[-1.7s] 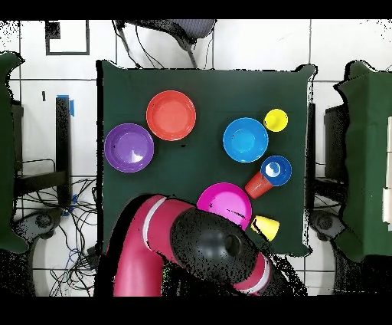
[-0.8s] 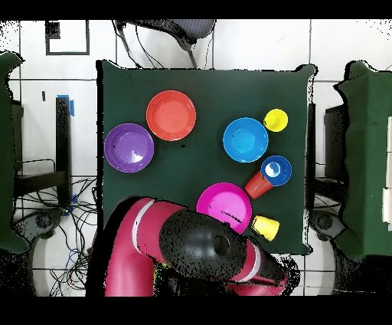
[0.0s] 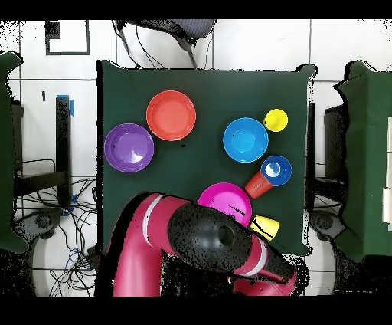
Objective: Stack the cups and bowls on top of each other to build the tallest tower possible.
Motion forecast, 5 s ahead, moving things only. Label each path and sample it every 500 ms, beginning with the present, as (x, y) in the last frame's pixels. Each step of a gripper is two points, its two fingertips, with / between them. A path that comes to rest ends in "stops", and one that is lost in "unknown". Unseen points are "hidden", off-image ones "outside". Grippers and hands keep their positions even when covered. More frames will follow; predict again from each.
magenta bowl: (224, 209) (222, 209) (218, 204) (218, 195) (220, 190) stops
gripper: (231, 259)/(238, 251) (224, 250)/(230, 241) (217, 243)/(222, 235) (206, 236)/(212, 228) (204, 229)/(209, 221) (202, 227)/(207, 220) (201, 223)/(205, 215) (202, 216)/(205, 209) (206, 209)/(207, 202) (212, 218)/(211, 209) (216, 234)/(214, 224)

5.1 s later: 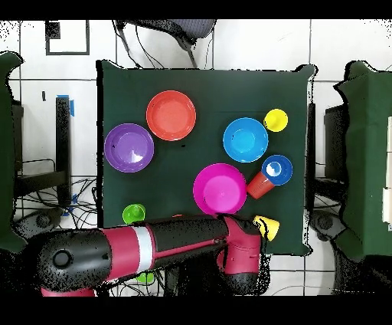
gripper: (216, 234)/(214, 224) (214, 245)/(212, 234) (212, 252)/(211, 241) (213, 262)/(211, 251) (211, 270)/(209, 259) (214, 270)/(213, 259) (228, 259)/(231, 249) (234, 252)/(239, 243) (229, 251)/(235, 242) (220, 253)/(227, 244) (208, 254)/(216, 246)

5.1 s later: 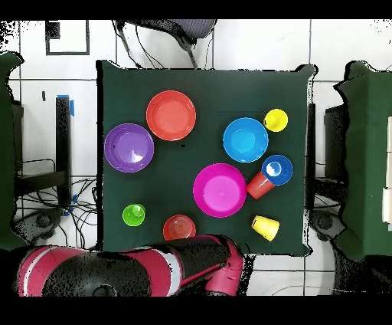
gripper: (205, 256)/(212, 248) (201, 256)/(208, 248) (192, 251)/(200, 243) (179, 247)/(187, 240) (180, 247)/(188, 240) (181, 243)/(188, 236) (180, 245)/(188, 238) (184, 248)/(191, 240) (186, 250)/(193, 242) (187, 246)/(194, 238) (187, 235)/(194, 227)

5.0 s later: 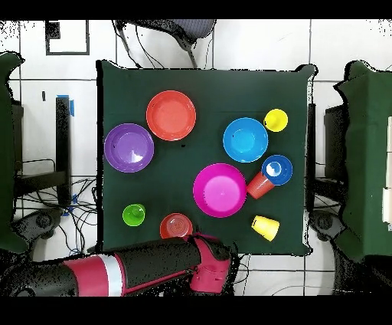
wide red cup: (176, 229) (176, 229) (180, 230) (185, 229) (186, 229) (186, 228) (184, 226) (181, 221) (178, 215) (177, 216) (175, 216)
gripper: (187, 233)/(194, 226) (190, 231)/(197, 223) (196, 231)/(204, 224) (196, 236)/(204, 229) (194, 237)/(202, 229) (195, 236)/(202, 229) (194, 235)/(201, 227) (190, 232)/(197, 224) (185, 228)/(192, 221) (186, 228)/(192, 220) (189, 222)/(195, 214)

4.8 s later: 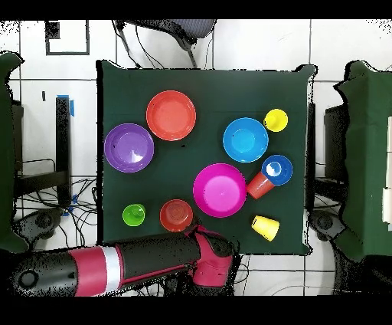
wide red cup: (176, 215) (170, 216) (167, 212) (166, 212) (166, 212) (166, 212) hidden hidden hidden (166, 212) (166, 212)
gripper: (188, 225)/(194, 217) (184, 219)/(190, 211) (173, 226)/(176, 216) (171, 225)/(174, 214) (184, 214)/(188, 203) (193, 197)/(196, 188) (192, 196)/(195, 187) (185, 198)/(188, 188) (177, 199)/(179, 188) (177, 199)/(180, 188) (181, 201)/(186, 192)

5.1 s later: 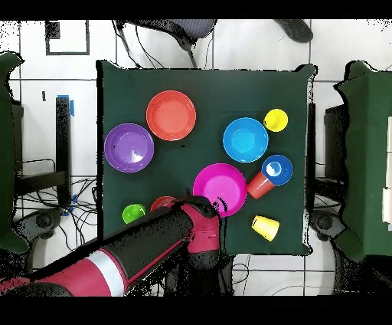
gripper: (181, 201)/(186, 192) (181, 204)/(187, 195) (181, 203)/(187, 195) (178, 205)/(183, 196) (176, 206)/(181, 197) (176, 206)/(181, 198) (175, 213)/(179, 203) (170, 215)/(174, 205) (174, 215)/(178, 205) (176, 210)/(181, 201) (176, 210)/(182, 201)

